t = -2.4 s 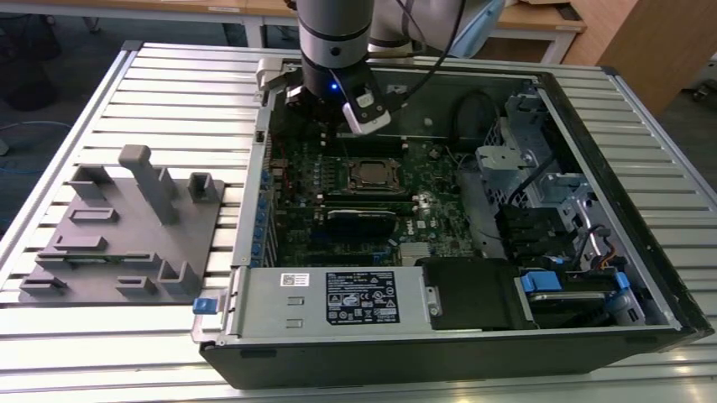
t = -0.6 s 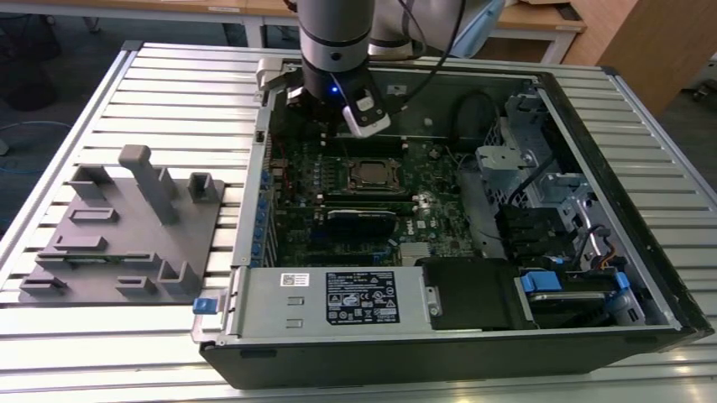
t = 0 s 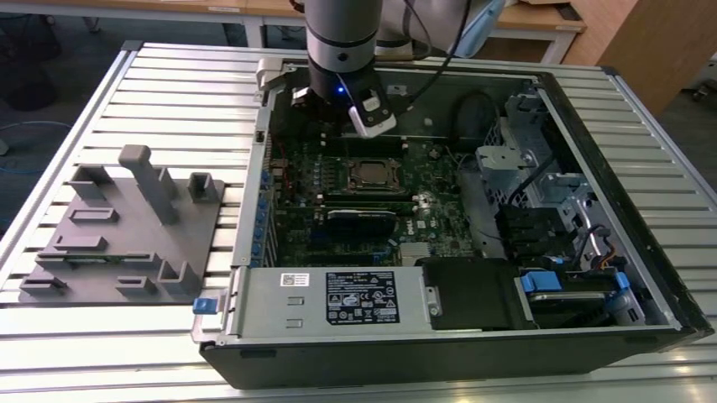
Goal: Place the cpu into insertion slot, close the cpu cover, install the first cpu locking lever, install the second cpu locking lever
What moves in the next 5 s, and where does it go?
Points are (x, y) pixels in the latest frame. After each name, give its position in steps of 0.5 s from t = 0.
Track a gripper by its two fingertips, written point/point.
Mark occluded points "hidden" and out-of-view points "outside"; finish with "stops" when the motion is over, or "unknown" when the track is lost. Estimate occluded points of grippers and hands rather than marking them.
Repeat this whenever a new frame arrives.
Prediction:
metal cpu locking lever: (345, 146) (351, 144) (358, 145) (365, 148) stops
gripper: (339, 140)/(339, 140) (346, 140)/(346, 140) (353, 140)/(353, 140) (356, 140)/(356, 140) (356, 141)/(356, 141) stops

